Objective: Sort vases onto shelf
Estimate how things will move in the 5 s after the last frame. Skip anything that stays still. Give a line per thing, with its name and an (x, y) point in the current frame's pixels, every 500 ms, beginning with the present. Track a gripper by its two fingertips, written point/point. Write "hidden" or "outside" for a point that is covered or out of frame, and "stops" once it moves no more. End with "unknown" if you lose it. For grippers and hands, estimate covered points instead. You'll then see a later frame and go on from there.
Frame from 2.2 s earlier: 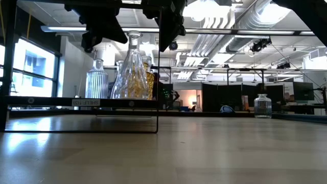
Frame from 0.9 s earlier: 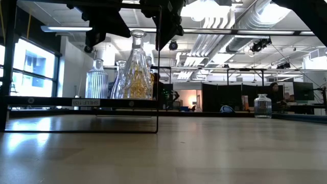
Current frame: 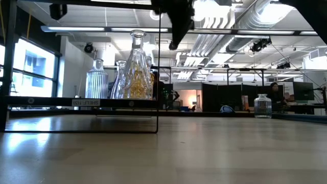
robot's left gripper: (92, 0)/(92, 0) outside outside outside (65, 6)/(65, 6) (65, 6)/(65, 6) (64, 5)/(64, 5) (62, 4)/(62, 4) stops
robot's right gripper: (176, 47)/(176, 47) outside outside outside outside outside outside outside outside outside outside

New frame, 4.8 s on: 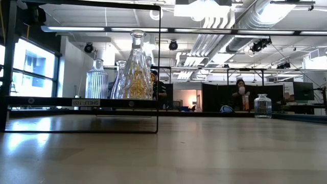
red glass vase: hidden hidden (292, 76) (256, 60) (196, 34) (136, 7) (111, 1) (107, 0) (132, 2) hidden hidden
robot's left gripper: (62, 4)/(62, 4) (61, 3)/(61, 3) (63, 5)/(63, 5) (52, 16)/(52, 16) (51, 15)/(51, 15) (54, 18)/(54, 18) (52, 16)/(52, 16) (53, 17)/(53, 17) (52, 14)/(52, 14) outside outside
robot's right gripper: outside outside outside (232, 44)/(233, 45) (174, 10)/(174, 10) (139, 4)/(139, 4) outside outside outside outside outside

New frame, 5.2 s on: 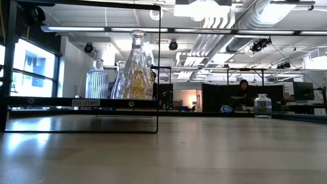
red glass vase: hidden hidden (114, 0) (129, 0) (143, 1) (154, 3) (164, 5) (152, 26) (148, 39) (139, 52) (142, 55)
robot's left gripper: (54, 5)/(54, 5) (44, 4)/(44, 4) outside outside outside outside outside outside outside outside (126, 15)/(126, 15)
robot's right gripper: outside outside outside outside outside outside outside outside (174, 7)/(174, 8) (168, 16)/(169, 17) (169, 8)/(170, 12)

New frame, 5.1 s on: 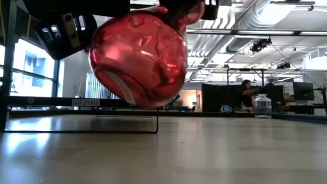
red glass vase: (142, 55) (149, 61) (158, 71) (167, 93) (147, 92) stops
tall clear conical vase: hidden hidden hidden (136, 70) (136, 70) (135, 70) (133, 71) (130, 72) stops
black metal shelf: (82, 67) (82, 67) (82, 67) (82, 67) (82, 67) (81, 68) (79, 69) (76, 71) stops
robot's left gripper: (128, 21)/(128, 21) (129, 42)/(129, 42) (132, 45)/(132, 45) (155, 74)/(155, 74) (125, 57)/(125, 57) (87, 17)/(87, 17) outside outside outside outside outside
robot's right gripper: (174, 11)/(174, 15) (181, 19)/(182, 22) (175, 17)/(177, 25) outside/(156, 26) outside/(149, 16) outside/(191, 10) (246, 77)/(245, 79) (241, 66)/(241, 66) (238, 70)/(238, 70) (208, 60)/(208, 60) (193, 95)/(193, 95)

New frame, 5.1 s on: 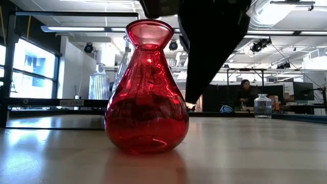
red glass vase: (147, 92) (139, 92) (95, 91) (54, 91) (54, 92) (39, 91) (21, 89) (12, 88) (8, 88) stops
robot's right gripper: (191, 103)/(191, 103) (185, 98)/(185, 98) (130, 77)/(130, 77) (79, 46)/(79, 46) (68, 59)/(68, 59) (110, 88)/(110, 88) (66, 55)/(66, 55) (62, 48)/(62, 48) (63, 40)/(63, 40) (82, 43)/(82, 43) (95, 44)/(95, 44)

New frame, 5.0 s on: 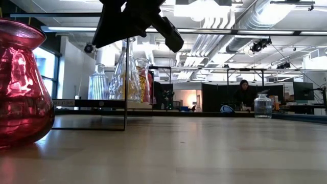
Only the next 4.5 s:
robot's left gripper: outside outside outside outside outside outside outside outside outside (15, 18)/outside
robot's right gripper: (95, 44)/(95, 44) (103, 50)/(103, 50) (114, 57)/(114, 57) (121, 59)/(121, 59) (125, 69)/(125, 69) (211, 68)/(211, 68) (274, 42)/(274, 42) outside outside outside

